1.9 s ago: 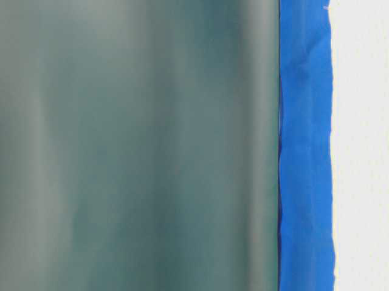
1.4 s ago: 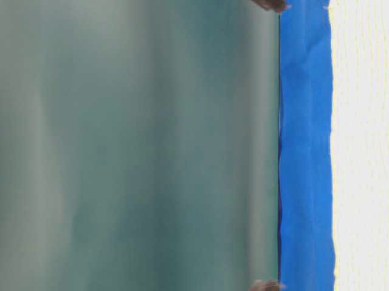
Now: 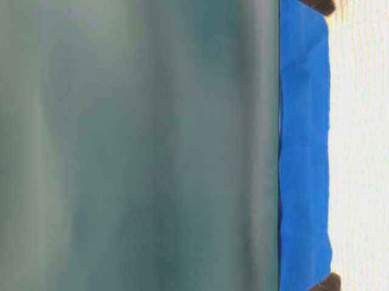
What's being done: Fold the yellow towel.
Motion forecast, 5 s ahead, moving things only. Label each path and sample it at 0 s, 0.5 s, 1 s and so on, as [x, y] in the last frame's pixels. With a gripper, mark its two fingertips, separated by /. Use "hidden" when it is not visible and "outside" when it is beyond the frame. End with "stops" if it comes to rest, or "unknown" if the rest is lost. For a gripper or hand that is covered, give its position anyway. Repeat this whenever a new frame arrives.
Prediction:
yellow striped towel: [359, 145] [345, 145] [345, 150] [369, 142] [387, 133] [387, 133] [387, 133] [387, 133] [387, 133] [387, 133] [372, 138]
left gripper: [339, 278]/[334, 274] [304, 284]/[297, 280] [299, 287]/[292, 283] outside outside outside outside outside outside outside outside
right gripper: [329, 15]/[334, 10] [294, 13]/[299, 9] [301, 9]/[307, 4] outside outside outside outside outside outside outside outside

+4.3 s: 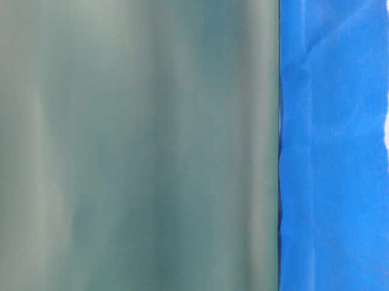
yellow striped towel: [387, 133] [387, 133] [347, 146] [327, 154] [321, 159] [317, 153] [319, 108] [321, 62] [324, 53] [336, 101] [343, 132]
left gripper: outside outside outside outside outside [284, 255]/[271, 248] [290, 148]/[277, 143] [296, 41]/[283, 39] [354, 14]/[347, 8] [388, 111]/[386, 105] [388, 188]/[388, 182]
right gripper: outside outside outside outside outside [226, 59]/[230, 54] [222, 68]/[226, 63] [218, 78]/[223, 73] [233, 93]/[238, 88] [254, 139]/[259, 134] [265, 168]/[270, 163]

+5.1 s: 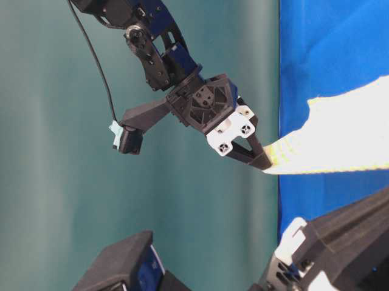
yellow striped towel: [343, 133] [351, 150] [351, 150] [351, 150] [351, 150] [351, 150] [351, 150] [350, 150] [344, 149] [338, 147] [340, 145]
left gripper: [388, 194]/[388, 188] [388, 236]/[388, 228] outside outside [267, 277]/[257, 267] [288, 234]/[279, 227] [308, 197]/[301, 193] [323, 191]/[319, 185] [309, 189]/[305, 184] [295, 187]/[290, 183] [309, 191]/[303, 187]
right gripper: [266, 169]/[271, 164] [274, 170]/[279, 165] [251, 97]/[257, 92] [234, 45]/[251, 34] [234, 50]/[251, 41] [272, 84]/[282, 77] [305, 113]/[310, 108] [316, 117]/[320, 112] [303, 114]/[308, 109] [290, 110]/[295, 106] [297, 102]/[303, 97]

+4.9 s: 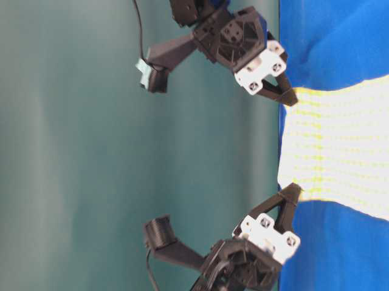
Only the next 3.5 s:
yellow striped towel: [338, 145] [354, 142] [372, 147] [377, 148] stops
left gripper: [300, 188]/[295, 184] [353, 208]/[346, 202] [382, 244]/[380, 237] [388, 263]/[388, 257] [388, 266]/[388, 260] outside outside outside
right gripper: [292, 105]/[298, 101] [324, 86]/[331, 81] [376, 72]/[378, 65] [388, 55]/[388, 49] [388, 45]/[388, 39] outside outside outside

